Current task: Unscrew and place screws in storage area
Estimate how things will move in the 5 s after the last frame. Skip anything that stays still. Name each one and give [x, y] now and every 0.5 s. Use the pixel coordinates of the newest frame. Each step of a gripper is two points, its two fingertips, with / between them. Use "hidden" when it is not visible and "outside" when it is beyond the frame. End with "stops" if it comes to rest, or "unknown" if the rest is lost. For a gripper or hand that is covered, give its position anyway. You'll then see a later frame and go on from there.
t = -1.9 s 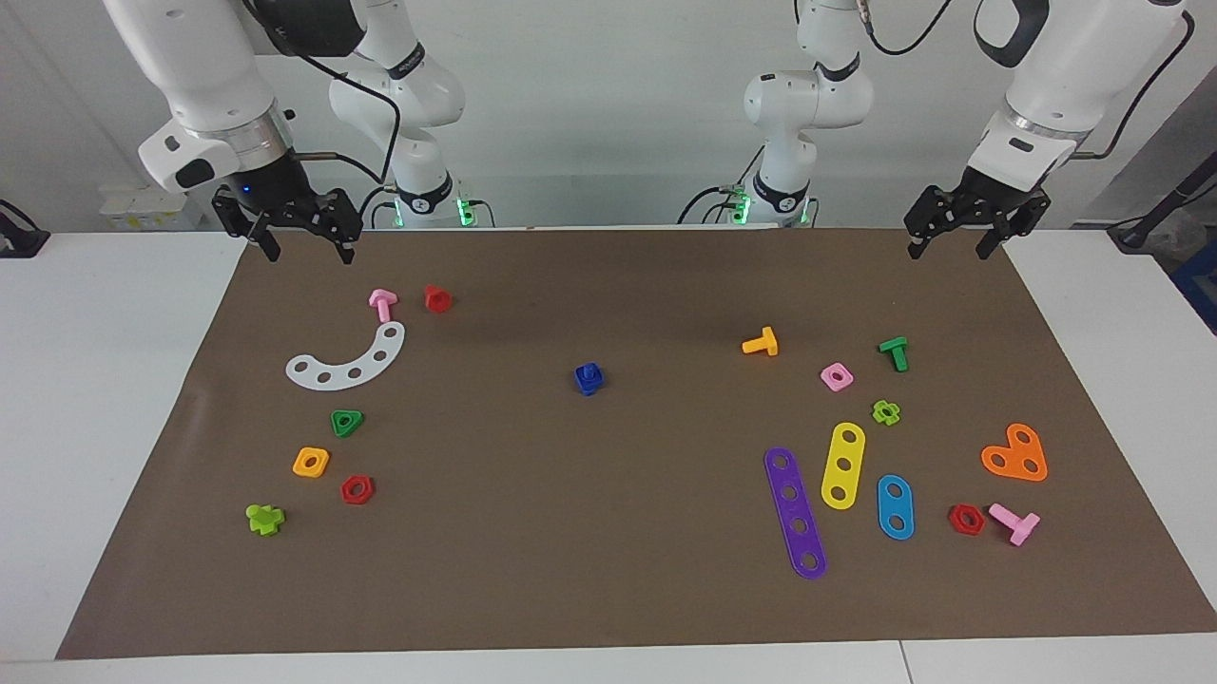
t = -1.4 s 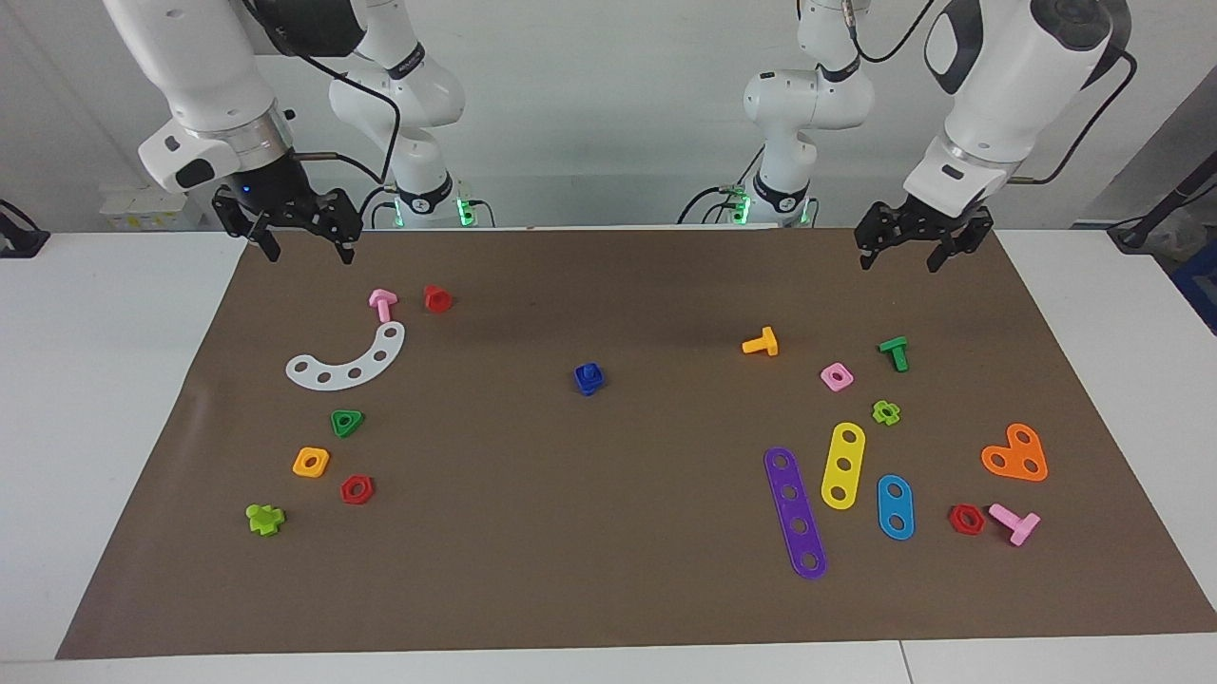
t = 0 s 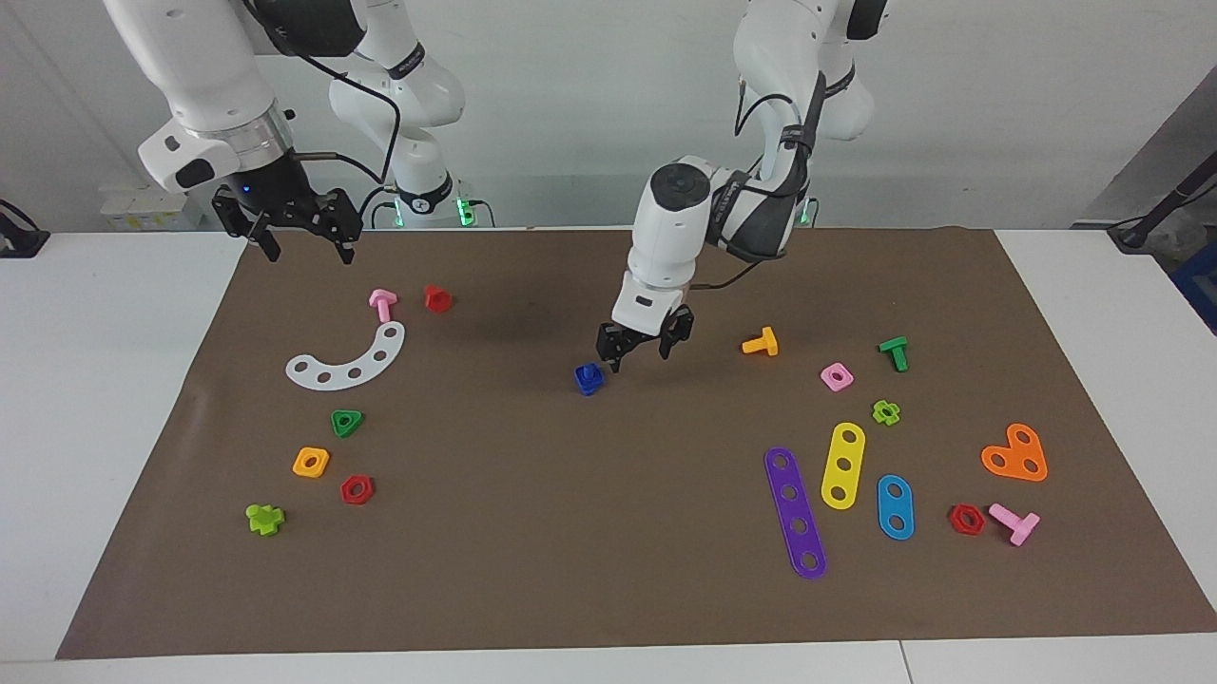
blue square nut: [590, 374] [590, 374] [590, 374] [590, 374] [591, 374] [594, 374] [597, 374] [617, 373] [654, 382] [743, 403] [776, 408]
robot's left gripper: [617, 368]/[662, 355] [574, 381]/[619, 372] [570, 388]/[611, 380] [573, 389]/[610, 381] [579, 389]/[608, 383] [582, 389]/[605, 384] [582, 384]/[605, 377] [609, 386]/[631, 375] [684, 406]/[708, 396] [763, 411]/[788, 410] [767, 416]/[793, 416]
robot's right gripper: [277, 256]/[346, 259] [277, 256]/[346, 259] [277, 256]/[346, 259] [277, 256]/[346, 259] [277, 256]/[346, 259] [277, 256]/[346, 259] [277, 256]/[346, 259] [278, 256]/[346, 259] [302, 275]/[368, 276] [361, 302]/[423, 299] [491, 350]/[546, 347]

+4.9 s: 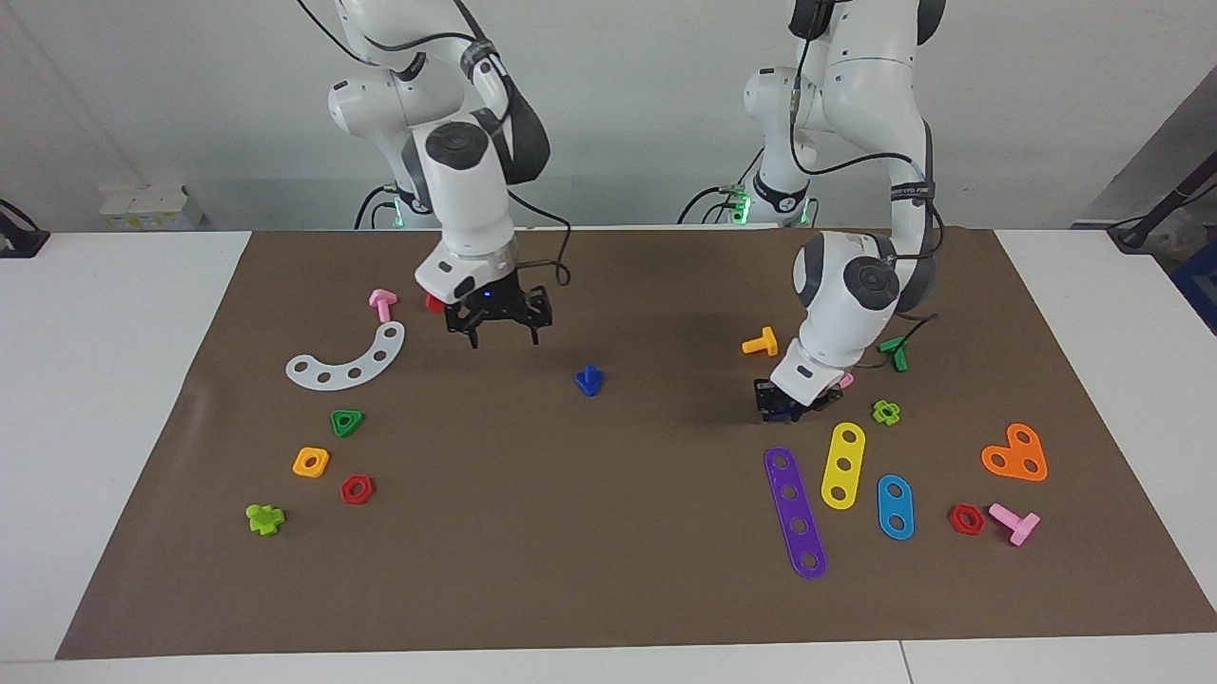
blue screw: [590, 380] [590, 380] [590, 380] [585, 381] [558, 385] [485, 392] [421, 404] stops
robot's left gripper: [768, 418]/[792, 418] [769, 405]/[820, 408] [851, 319]/[905, 322] [928, 282]/[988, 279] [955, 265]/[1019, 261] [949, 259]/[1014, 257] stops
robot's right gripper: [469, 343]/[526, 339] [549, 369]/[597, 367] [569, 374]/[610, 372] [583, 377]/[593, 377] [534, 381]/[545, 381] [466, 393]/[477, 392] [412, 401]/[423, 401] [398, 403]/[425, 402] [324, 349]/[386, 355] [281, 302]/[349, 311] [276, 248]/[346, 255]

